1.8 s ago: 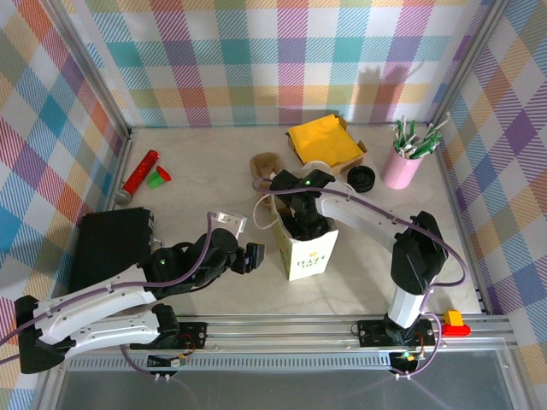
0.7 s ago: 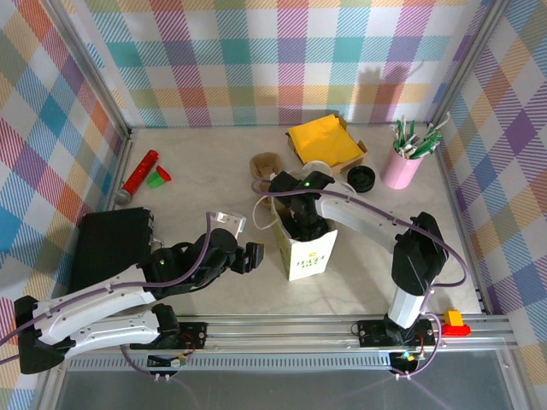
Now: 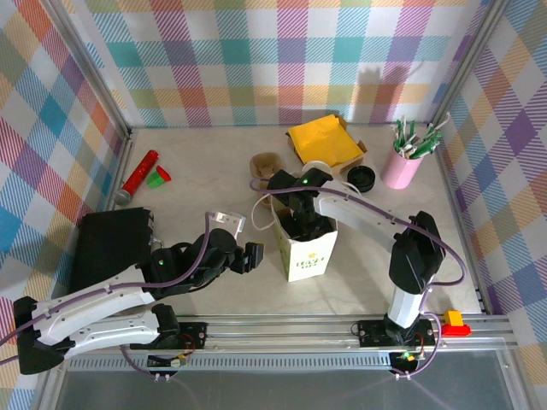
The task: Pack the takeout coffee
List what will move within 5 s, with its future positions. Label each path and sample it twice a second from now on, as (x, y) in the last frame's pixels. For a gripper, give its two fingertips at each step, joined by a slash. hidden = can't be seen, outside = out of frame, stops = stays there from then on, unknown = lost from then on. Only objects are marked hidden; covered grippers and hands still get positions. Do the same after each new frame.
robot's left gripper: (237, 237)/(260, 245) (237, 237)/(260, 245) (239, 233)/(267, 242) (259, 216)/(289, 219) (252, 212)/(280, 209) (244, 217)/(271, 214) (243, 218)/(270, 214) (242, 219)/(269, 215) (244, 213)/(272, 211) (237, 203)/(267, 203) (188, 205)/(219, 203)
robot's right gripper: (291, 243)/(317, 234) (291, 236)/(319, 227) (292, 233)/(320, 224) (290, 235)/(318, 226) (289, 236)/(318, 226) (287, 233)/(318, 223) (284, 224)/(315, 215) (282, 210)/(315, 201) (290, 188)/(325, 180) (338, 148)/(374, 149) (386, 122)/(419, 132)

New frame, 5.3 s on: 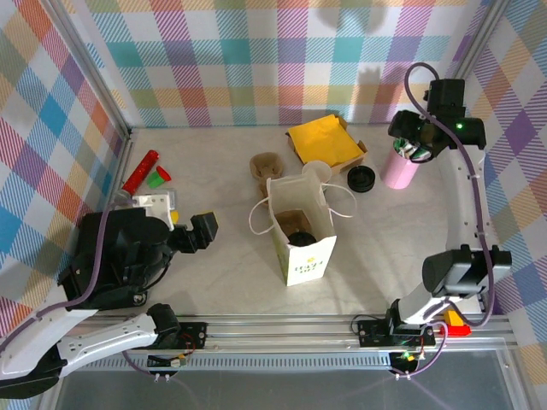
green straw: (404, 156) (404, 156) (404, 156) (404, 156) (404, 156) (405, 149) (397, 140) (375, 134) (330, 155) (306, 204) (296, 211)
robot's left gripper: (179, 213)/(212, 213) (184, 217)/(218, 220) (187, 215)/(219, 219) (193, 215)/(226, 221) (194, 216)/(227, 222) (195, 215)/(228, 221) (194, 215)/(225, 221) (188, 215)/(220, 220) (187, 218)/(218, 222) (193, 218)/(223, 223) (193, 219)/(223, 224)
robot's right gripper: (399, 127)/(425, 137) (401, 137)/(418, 143) (402, 140)/(415, 143) (405, 138)/(413, 140) (407, 138)/(412, 140) (412, 133)/(414, 133) (433, 109)/(434, 109) (411, 113)/(412, 114) (366, 135)/(367, 135) (322, 183)/(323, 183) (301, 185)/(304, 185)

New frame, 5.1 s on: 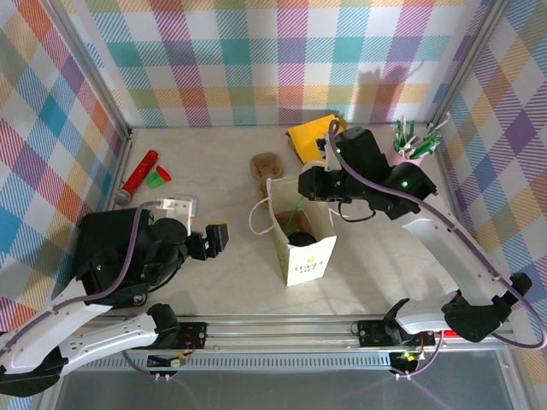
yellow napkin: (324, 141) (324, 141) (324, 141) (324, 141) (324, 141) (323, 141) (323, 142) (322, 141) (322, 131) (325, 106) (322, 105)
robot's right gripper: (299, 185)/(303, 185) (295, 176)/(314, 175) (327, 131)/(352, 133) (328, 125)/(350, 126) (328, 141)/(348, 143) (323, 147)/(345, 149) (323, 152)/(341, 154) (326, 151)/(334, 152) (329, 135)/(333, 136) (334, 112)/(338, 113) (339, 101)/(342, 102)

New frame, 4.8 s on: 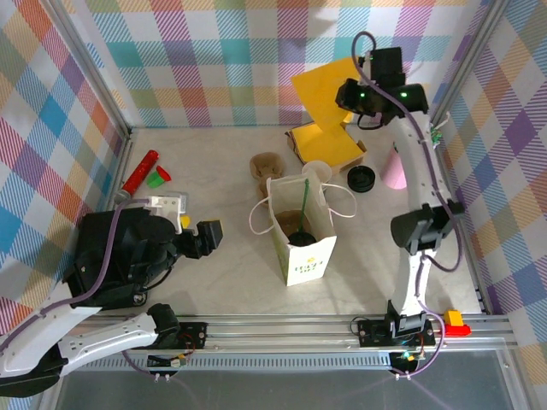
yellow napkin: (328, 91) (311, 132) (279, 186) (282, 199) (290, 210) (295, 217) (297, 216) stops
robot's left gripper: (191, 218)/(218, 221) (222, 222)/(247, 225) (233, 219)/(255, 222) (230, 220)/(252, 222) (229, 222)/(251, 225) (227, 223)/(249, 225) (225, 223)/(247, 225) (218, 223)/(241, 225) (201, 218)/(227, 219) (186, 205)/(222, 206) (156, 197)/(193, 191)
robot's right gripper: (339, 98)/(342, 99) (326, 136)/(328, 137) (298, 187)/(300, 188) (295, 203)/(296, 204) (299, 217)/(300, 217) (306, 219)/(310, 219) (295, 212)/(309, 210) (272, 201)/(287, 200) (270, 193)/(290, 189) (345, 166)/(373, 169) (382, 190)/(411, 201)

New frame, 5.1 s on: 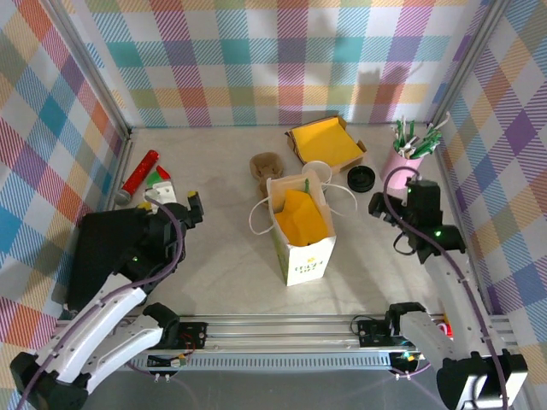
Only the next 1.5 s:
robot's left gripper: (150, 202)/(187, 193) (136, 228)/(167, 215) (161, 214)/(190, 208) (167, 201)/(196, 195)
robot's right gripper: (378, 200)/(409, 211) (369, 218)/(399, 223) (356, 206)/(384, 203) (359, 195)/(387, 194)

